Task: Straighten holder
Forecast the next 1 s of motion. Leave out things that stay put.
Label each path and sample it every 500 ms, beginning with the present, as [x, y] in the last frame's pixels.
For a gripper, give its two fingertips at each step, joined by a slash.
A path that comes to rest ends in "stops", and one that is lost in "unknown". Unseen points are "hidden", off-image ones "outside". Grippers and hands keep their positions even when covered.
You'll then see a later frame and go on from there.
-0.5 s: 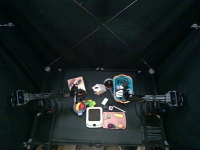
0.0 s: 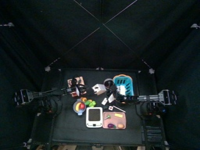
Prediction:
robot's left gripper: [88, 85]/[90, 88] [95, 83]/[95, 84] [95, 85]/[96, 85]
robot's right gripper: [105, 94]/[106, 93] [103, 93]/[103, 92] [103, 90]/[104, 90]

